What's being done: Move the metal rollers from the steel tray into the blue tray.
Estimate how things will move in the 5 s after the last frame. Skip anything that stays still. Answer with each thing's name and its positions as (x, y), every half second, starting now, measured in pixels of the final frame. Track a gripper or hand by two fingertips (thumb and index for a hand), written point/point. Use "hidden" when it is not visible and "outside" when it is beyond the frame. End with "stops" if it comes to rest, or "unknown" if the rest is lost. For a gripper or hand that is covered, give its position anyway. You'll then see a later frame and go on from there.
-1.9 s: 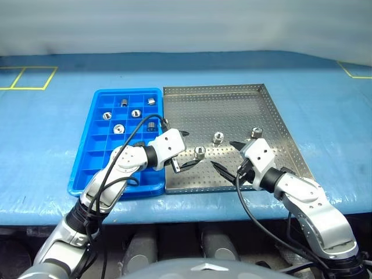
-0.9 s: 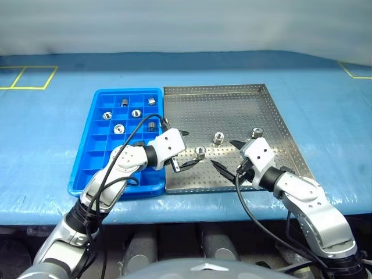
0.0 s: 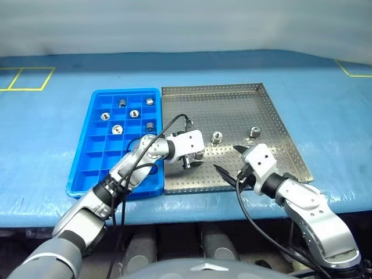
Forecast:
metal roller: (199, 153) (198, 154) (196, 154) (184, 144) (137, 130) (117, 135) hidden hidden hidden hidden (96, 145)
metal roller: (178, 138) (178, 138) (176, 138) hidden (185, 138) (190, 138) (190, 138) (193, 138) (186, 138) (180, 138) (175, 138)
metal roller: (217, 138) (216, 138) (214, 137) (216, 138) (224, 140) (230, 141) (230, 141) (232, 142) (225, 140) (218, 138) (213, 137)
metal roller: (249, 149) (249, 149) (247, 148) (249, 150) (257, 153) (262, 156) (262, 156) (264, 158) (257, 154) (250, 150) (246, 148)
left gripper: (196, 145)/(205, 162) (198, 148)/(202, 160) (196, 148)/(200, 159) (184, 138)/(192, 145) (134, 125)/(144, 133) (112, 131)/(124, 136) (109, 132)/(121, 137) (120, 112)/(147, 119) (141, 118)/(161, 127) (162, 124)/(176, 134) (174, 127)/(183, 138)
right gripper: (213, 164)/(233, 146) (214, 164)/(234, 147) (210, 164)/(230, 146) (202, 174)/(217, 153) (190, 175)/(201, 150) (186, 175)/(196, 150) (186, 174)/(197, 150) (187, 176)/(198, 151) (190, 174)/(203, 151) (193, 172)/(208, 150) (194, 170)/(210, 149)

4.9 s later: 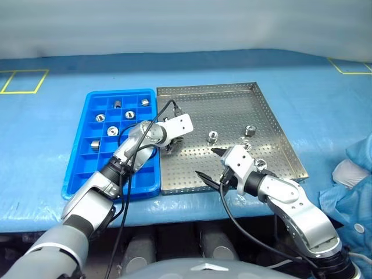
metal roller: (95, 145) (98, 144) (101, 142) hidden hidden hidden hidden (94, 144) hidden (119, 134) hidden
metal roller: (175, 138) (175, 137) (174, 137) (173, 137) (169, 138) (167, 137) (170, 134) (168, 130) (138, 138) (110, 158) hidden
metal roller: (213, 137) (215, 138) (217, 138) (217, 138) (214, 137) (212, 137) (212, 137) (214, 137) (223, 140) (233, 144) (235, 145)
metal roller: (245, 148) (248, 149) (250, 151) (249, 150) (245, 149) (244, 148) (244, 148) (247, 149) (256, 154) (266, 160) (268, 162)
metal roller: (260, 165) (262, 167) (264, 169) (264, 168) (260, 166) (258, 165) (258, 165) (261, 167) (270, 172) (280, 179) (282, 181)
left gripper: (174, 128)/(184, 139) (174, 125)/(182, 135) (173, 123)/(180, 130) (172, 125)/(174, 135) (170, 129)/(167, 141) (169, 131)/(164, 143) (172, 128)/(171, 139) (167, 124)/(175, 136) (135, 133)/(145, 142) (105, 153)/(118, 159) (132, 138)/(148, 151)
right gripper: (195, 170)/(210, 149) (192, 170)/(208, 149) (189, 170)/(205, 148) (187, 169)/(202, 147) (185, 168)/(201, 146) (185, 167)/(201, 146) (185, 168)/(200, 146) (183, 170)/(197, 147) (179, 174)/(191, 150) (176, 176)/(185, 151) (180, 173)/(191, 150)
white-gloved hand: (342, 184)/(334, 178) (345, 188)/(337, 181) (348, 191)/(340, 185) (347, 190)/(339, 184) (343, 185)/(335, 179) (340, 182)/(332, 176) (341, 183)/(332, 176) (344, 187)/(336, 181) (354, 199)/(346, 193) (364, 213)/(357, 207) (366, 217)/(360, 211)

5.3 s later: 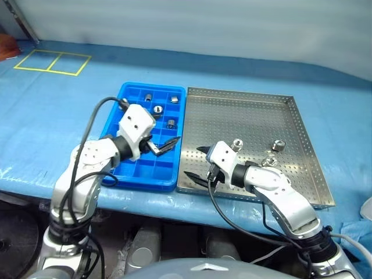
metal roller: hidden hidden (86, 180) (85, 181) (88, 179) (88, 179) (87, 180) (87, 180) hidden (108, 166) hidden
metal roller: (237, 145) hidden hidden hidden (189, 134) (188, 136) (187, 137) (182, 128) (156, 122) (129, 139) (128, 149)
metal roller: (270, 163) (256, 155) (244, 149) (243, 149) (245, 150) (245, 150) (245, 149) (245, 149) (255, 155) (268, 162) (270, 163)
metal roller: (284, 183) hidden hidden hidden hidden hidden hidden (260, 168) (269, 173) (282, 182) (284, 183)
left gripper: (161, 116)/(181, 137) (197, 121)/(209, 145) (208, 130)/(217, 154) (204, 126)/(215, 148) (196, 116)/(209, 134) (188, 122)/(200, 132) (185, 130)/(194, 139) (181, 121)/(191, 131) (155, 116)/(167, 127) (126, 134)/(138, 141) (129, 138)/(143, 146)
right gripper: (184, 171)/(196, 148) (211, 164)/(228, 148) (222, 165)/(241, 155) (219, 162)/(238, 153) (216, 161)/(235, 153) (214, 161)/(233, 153) (211, 162)/(231, 154) (203, 164)/(221, 151) (187, 167)/(201, 146) (177, 167)/(189, 144) (180, 166)/(193, 144)
white-gloved hand: (367, 219)/(362, 213) (298, 182)/(293, 174) (204, 138)/(201, 129) (204, 122)/(194, 120) (286, 132)/(273, 130) (350, 184)/(340, 173) (349, 184)/(339, 172) (350, 185)/(339, 172) (359, 196)/(350, 184) (371, 210)/(366, 200) (371, 211)/(368, 202)

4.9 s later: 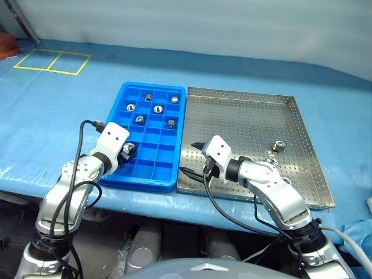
metal roller: hidden hidden (104, 139) (99, 142) (93, 144) (97, 142) (101, 140) (102, 139) (110, 136) (123, 131) (126, 130)
metal roller: hidden hidden (94, 174) (90, 178) (86, 181) (88, 179) hidden hidden hidden hidden hidden
metal roller: (128, 149) hidden hidden hidden (105, 163) hidden hidden hidden hidden (132, 151) (135, 150)
metal roller: (270, 163) (270, 163) hidden hidden (205, 159) (208, 161) (210, 163) (212, 163) (191, 146) (158, 125) (157, 136)
metal roller: (284, 183) (284, 183) hidden hidden hidden (262, 169) (264, 171) (266, 171) (273, 178) (285, 188) (287, 190)
left gripper: (124, 143)/(137, 149) (147, 116)/(169, 134) (201, 127)/(216, 152) (205, 130)/(218, 156) (210, 134)/(220, 161) (187, 123)/(203, 144) (182, 124)/(199, 144) (180, 128)/(197, 149) (163, 134)/(182, 152) (136, 140)/(159, 152) (137, 141)/(161, 154)
right gripper: (179, 167)/(191, 145) (186, 160)/(202, 141) (229, 155)/(249, 149) (235, 155)/(255, 149) (241, 155)/(260, 148) (215, 151)/(234, 146) (199, 162)/(220, 154) (206, 166)/(217, 158) (185, 149)/(196, 142) (152, 130)/(163, 121) (149, 135)/(165, 123)
white-gloved hand: (371, 211)/(368, 202) outside (359, 177)/(343, 164) (292, 168)/(279, 158) (225, 159)/(215, 152) (324, 158)/(309, 154) (359, 178)/(347, 173) (360, 183)/(350, 178) outside outside (314, 121)/(299, 115)

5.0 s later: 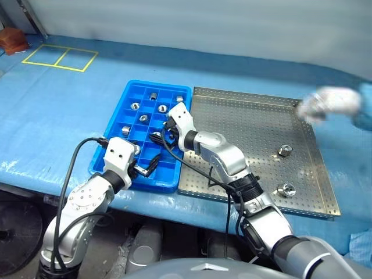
metal roller: (126, 130) (120, 133) (109, 137) (109, 137) (109, 137) (109, 137) (119, 133) (129, 129) (139, 126) hidden (121, 132)
metal roller: hidden (109, 165) (99, 171) (98, 171) (98, 171) (98, 171) hidden hidden hidden hidden (110, 164)
metal roller: (135, 150) (129, 152) (120, 156) (119, 156) (119, 156) (119, 156) (128, 152) (137, 149) (145, 146) (146, 146) (130, 152)
metal roller: (157, 136) hidden hidden (218, 151) (218, 152) (217, 151) (226, 154) (234, 157) (242, 160) hidden (230, 155)
metal roller: (287, 190) hidden hidden (270, 172) (267, 172) (264, 172) (224, 169) (183, 167) (151, 164) (158, 170) hidden
left gripper: (137, 141)/(161, 154) (178, 130)/(199, 146) (191, 133)/(211, 152) (193, 135)/(212, 155) (192, 137)/(211, 156) (191, 137)/(210, 156) (164, 135)/(185, 150) (136, 133)/(159, 143) (115, 130)/(140, 137) (145, 122)/(169, 137) (182, 133)/(202, 152)
right gripper: (149, 135)/(165, 123) (201, 138)/(217, 131) (234, 151)/(251, 144) (257, 160)/(277, 161) (259, 165)/(275, 166) (256, 169)/(271, 169) (215, 170)/(230, 165) (175, 170)/(189, 161) (144, 170)/(159, 158) (170, 141)/(185, 124) (218, 144)/(234, 142)
white-gloved hand: (314, 121)/(299, 115) (153, 124)/(146, 121) (141, 138)/(134, 135) (224, 138)/(217, 134) outside outside outside outside outside outside outside

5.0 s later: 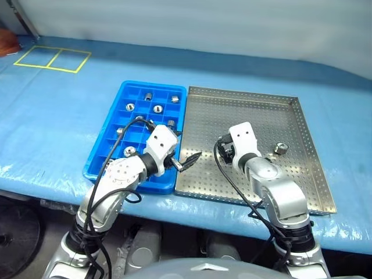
metal roller: (121, 132) (117, 133) (126, 130) (135, 127) (142, 125) (138, 126) (126, 129) (118, 132) (110, 135) stops
metal roller: (110, 164) (105, 167) hidden hidden hidden hidden (114, 162) (106, 166) (99, 170) stops
metal roller: (130, 152) (126, 153) (133, 151) (141, 148) (148, 145) hidden hidden hidden (120, 155) stops
metal roller: (230, 155) (224, 155) (201, 144) (177, 133) (164, 132) hidden hidden hidden (138, 141) stops
metal roller: hidden hidden hidden hidden (158, 169) (156, 169) (148, 172) hidden hidden hidden hidden
left gripper: (182, 133)/(202, 152) (181, 134)/(201, 154) (164, 136)/(186, 153) (147, 138)/(171, 151) (143, 137)/(167, 149) (169, 125)/(192, 140) (190, 115)/(212, 132) (200, 117)/(221, 135) (210, 119)/(231, 138) (207, 120)/(228, 139) (206, 122)/(227, 140)
right gripper: (218, 144)/(234, 142) (216, 154)/(231, 150) (193, 145)/(207, 139) (169, 136)/(182, 128) (162, 130)/(177, 120) (206, 127)/(222, 122) (243, 128)/(262, 127) (243, 128)/(268, 133) (242, 128)/(274, 138) (250, 132)/(275, 140) (254, 134)/(273, 141)

